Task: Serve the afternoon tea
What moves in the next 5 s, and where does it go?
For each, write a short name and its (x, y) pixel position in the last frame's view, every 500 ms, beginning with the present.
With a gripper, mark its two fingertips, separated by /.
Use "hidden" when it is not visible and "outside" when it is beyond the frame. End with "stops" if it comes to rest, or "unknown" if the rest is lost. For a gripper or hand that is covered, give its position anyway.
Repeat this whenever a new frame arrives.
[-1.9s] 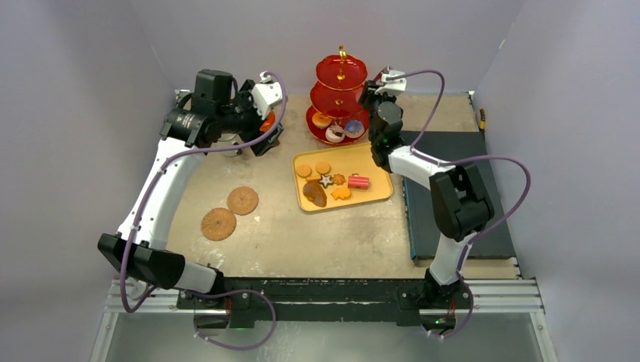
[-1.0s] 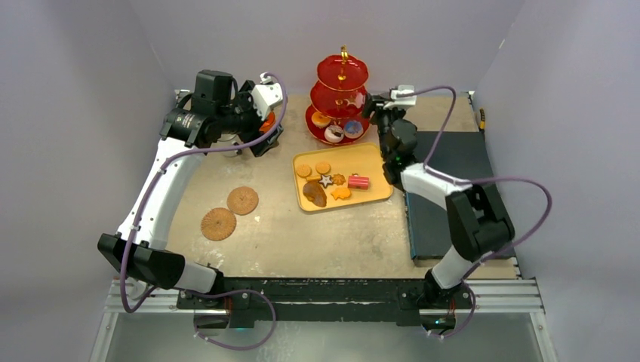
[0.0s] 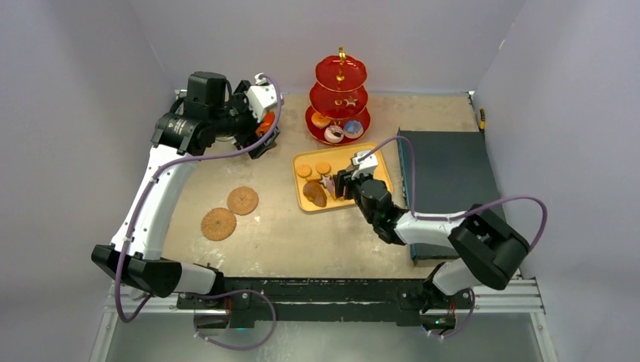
orange flower-shaped cookie: hidden (339, 179) (339, 179) hidden (339, 179) hidden hidden hidden hidden hidden (340, 111)
robot's right gripper: (334, 175)/(350, 170) (342, 167)/(358, 164) (343, 174)/(360, 169) (335, 166)/(352, 162) (343, 167)/(358, 164) (349, 164)/(363, 162) (349, 148)/(361, 147) (353, 85)/(366, 85) (349, 93)/(360, 92) (344, 93)/(363, 93) (338, 122)/(357, 119)

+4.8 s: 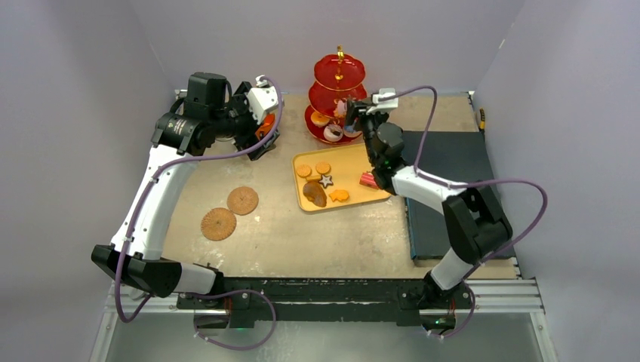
white-iced star cookie: (326, 180) hidden hidden hidden hidden hidden hidden hidden hidden (327, 104) (327, 104)
robot's right gripper: (348, 100)/(367, 99) (331, 155)/(348, 150) (324, 168)/(341, 162) (327, 171)/(344, 165) (326, 172)/(339, 167) (331, 165)/(341, 162) (338, 126)/(348, 123) (329, 96)/(339, 94) (324, 96)/(340, 94) (331, 109)/(349, 106) (321, 148)/(338, 142)

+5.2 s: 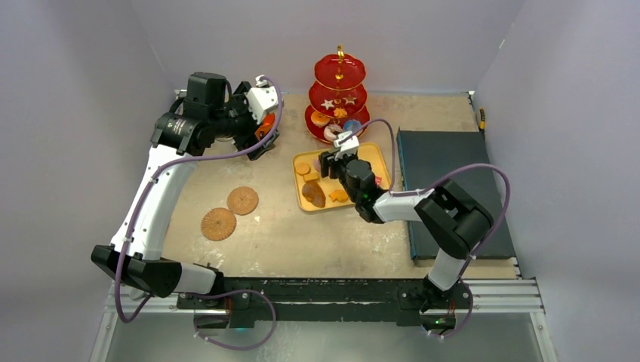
round orange biscuit: (323, 164) (321, 164) (322, 155) (341, 102) (353, 69) stops
robot's right gripper: (320, 154)/(336, 149) (318, 155)/(331, 150) (322, 144)/(334, 140) (342, 82)/(356, 79) (360, 60)/(374, 59) (352, 64)/(369, 61) (360, 60)/(382, 57) (330, 120)/(349, 112) (305, 161)/(320, 151) (300, 163)/(315, 154) (297, 158)/(309, 150)

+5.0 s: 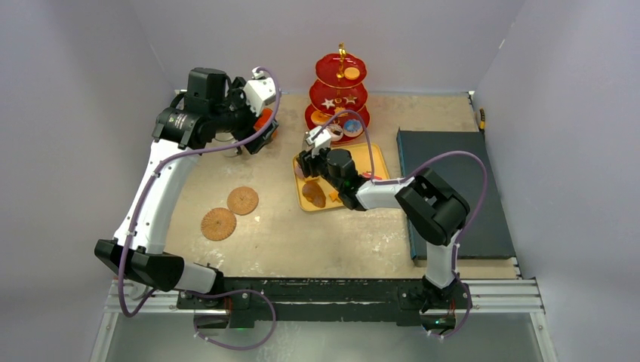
round orange biscuit: (302, 168) (302, 151) (311, 96) (320, 63) (320, 74) stops
robot's right gripper: (297, 158)/(308, 150) (300, 150)/(311, 143) (311, 83)/(324, 77) (322, 62)/(335, 58) (320, 64)/(338, 59) (330, 76)/(350, 70) (319, 146)/(334, 136) (313, 168)/(327, 158) (305, 168)/(319, 158) (310, 164)/(321, 158) (320, 139)/(329, 134)

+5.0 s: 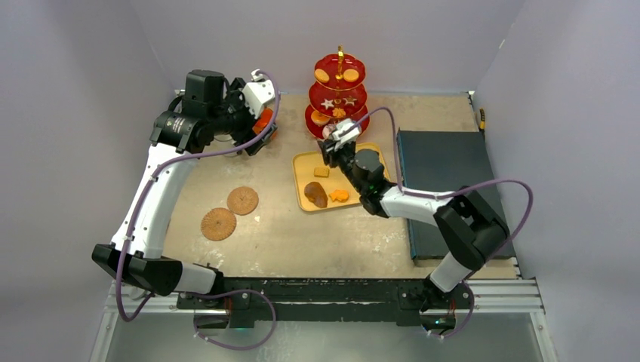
robot's left gripper: (251, 112)/(271, 139) (290, 73)/(308, 97) (324, 47)/(341, 71) (332, 53)/(348, 74) (341, 60)/(347, 68) (343, 62)/(346, 67) (345, 66)/(347, 67) (331, 65)/(345, 71) (302, 38)/(323, 53) (327, 66)/(335, 80) (335, 64)/(339, 76)
robot's right gripper: (319, 140)/(328, 135) (343, 132)/(351, 129) (349, 139)/(358, 137) (349, 141)/(357, 139) stops

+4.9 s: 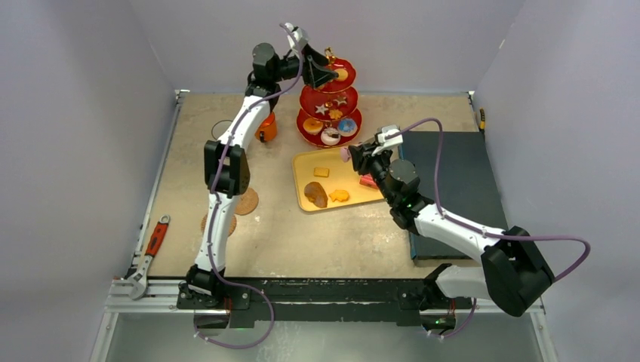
red three-tier stand: (329, 103) (328, 102) (325, 102) (320, 102) (315, 101) stops
brown star cookie: (341, 101) (340, 97) (335, 95) (327, 93) (323, 94) (323, 94) (323, 94) (323, 94) hidden hidden hidden
round orange biscuit: (340, 74) (341, 72) (335, 70) (323, 68) stops
round orange biscuit: hidden (326, 83) (322, 83) (316, 84) stops
rectangular biscuit: (321, 172) (321, 172) (321, 172) (321, 172) (321, 172) (321, 173) (318, 162) (313, 142) (307, 124) (302, 112) (302, 107)
blue doughnut: (347, 127) (346, 121) (343, 117) (338, 115) (333, 115) (333, 115) hidden hidden hidden hidden hidden
robot's left gripper: (334, 63)/(338, 74) (337, 65)/(338, 66) (343, 61)/(345, 62) (302, 54)/(320, 59) (288, 48)/(315, 60) (265, 43)/(295, 56) (220, 45)/(255, 52) (210, 62)/(243, 66) stops
robot's right gripper: (350, 145)/(358, 143) (350, 144)/(357, 142) (351, 144)/(358, 142) (346, 149)/(353, 146) (326, 162)/(338, 157) (319, 163)/(335, 155) (320, 162)/(329, 158) (320, 146)/(329, 142) (301, 98)/(310, 93) (302, 97)/(311, 93) (303, 94)/(319, 89)

